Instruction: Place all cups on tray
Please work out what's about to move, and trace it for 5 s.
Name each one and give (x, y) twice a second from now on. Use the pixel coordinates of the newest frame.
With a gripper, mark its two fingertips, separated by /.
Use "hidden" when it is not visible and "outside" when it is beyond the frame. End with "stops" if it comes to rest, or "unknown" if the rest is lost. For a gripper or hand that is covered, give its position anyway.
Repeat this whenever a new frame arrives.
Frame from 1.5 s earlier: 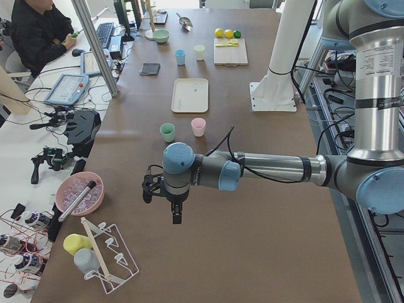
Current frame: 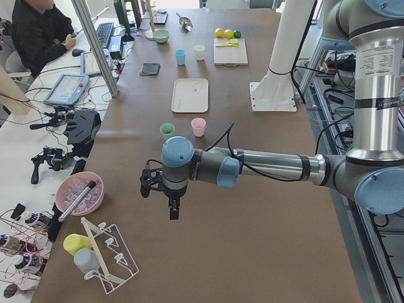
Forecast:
robot's left gripper: (173, 215)/(174, 193) (171, 212)/(172, 189) (171, 204)/(172, 182) (169, 205)/(171, 183) (164, 209)/(168, 187) (161, 202)/(167, 181) (159, 200)/(165, 179) (158, 199)/(165, 178) (156, 196)/(163, 176) (154, 187)/(160, 167) (165, 155)/(169, 137)
robot's right gripper: (205, 7)/(207, 2) (204, 6)/(205, 1) (197, 10)/(197, 5) (188, 20)/(188, 15) (191, 34)/(190, 29) (198, 43)/(197, 38) (198, 47)/(198, 42) (200, 51)/(200, 46) (200, 51)/(200, 50) (200, 49)/(200, 49) (199, 47)/(199, 47)

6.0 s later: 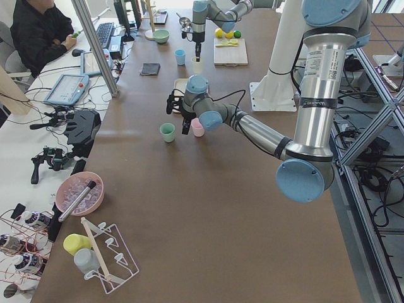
pale yellow cup: (198, 65) (197, 70) (197, 75) (196, 79) (197, 80) (197, 80) (197, 80) hidden hidden hidden hidden
pink cup: (198, 127) (198, 127) (198, 127) (198, 127) (198, 127) (198, 127) (198, 126) (196, 118) (192, 103) (190, 93) (195, 95)
robot's left gripper: (184, 133)/(186, 118) (185, 133)/(188, 118) (185, 133)/(188, 119) (186, 133)/(189, 118) (193, 135)/(196, 121) (195, 136)/(197, 124) (195, 132)/(196, 129) (194, 125)/(194, 125) (187, 106)/(187, 106) (189, 96)/(189, 95) (194, 99)/(194, 98)
robot's right gripper: (197, 63)/(197, 62) (195, 71)/(195, 71) (196, 76)/(196, 75) (196, 77)/(196, 75) (189, 71)/(191, 64) (185, 63)/(188, 57) (182, 58)/(185, 52) (180, 54)/(183, 49) (178, 50)/(181, 44) (175, 44)/(178, 38) (173, 41)/(175, 34)

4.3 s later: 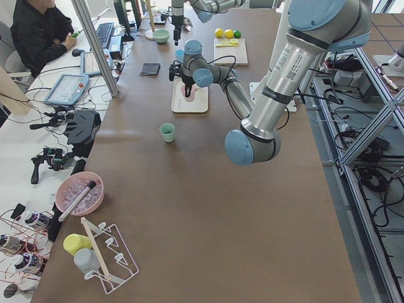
pink cup: (189, 93) (193, 94) (198, 97) stops
blue cup: (181, 57) (181, 57) (181, 57) (181, 57) (181, 57) hidden hidden hidden (179, 67) (178, 77) (178, 79)
robot's left gripper: (187, 97)/(187, 97) (193, 98)/(193, 97) (196, 100)/(196, 100) (195, 101)/(196, 94) (192, 99)/(193, 87) (188, 98)/(190, 87) (182, 95)/(183, 83) (167, 103)/(170, 91) (155, 115)/(160, 104) (149, 127)/(157, 115) (149, 135)/(157, 124)
robot's right gripper: (177, 46)/(179, 40) (173, 41)/(175, 35) (173, 40)/(175, 34) (176, 45)/(178, 38) (178, 52)/(179, 46) (180, 56)/(181, 52) (180, 53)/(180, 52) (177, 53)/(177, 53) (178, 65)/(178, 65) (178, 74)/(178, 74) (178, 76)/(179, 75)

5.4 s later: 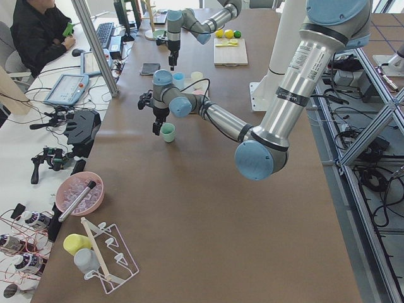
green cup: (167, 133) (167, 133) (167, 131) (164, 114) (164, 100) (172, 96) (177, 97) (179, 100) stops
robot's left gripper: (157, 134)/(164, 122) (162, 138)/(167, 127) (163, 139)/(164, 135) (160, 126)/(160, 126) (161, 102)/(161, 102) (172, 97)/(172, 96) (177, 101)/(177, 101) (176, 102)/(177, 96) (162, 100)/(166, 89) (134, 118)/(143, 106) (136, 166)/(144, 149)
robot's right gripper: (172, 71)/(175, 66) (166, 61)/(170, 56) (162, 54)/(167, 49) (162, 45)/(167, 40) (166, 35)/(170, 30) (169, 28)/(171, 23) (170, 27)/(172, 21) (172, 26)/(174, 20) (184, 23)/(185, 17) (194, 15)/(194, 9) (196, 10)/(196, 4)

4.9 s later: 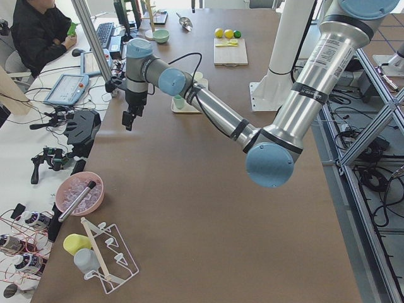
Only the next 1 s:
robot's left gripper: (131, 151)/(140, 136) (153, 196)/(157, 176) (174, 216)/(174, 194)

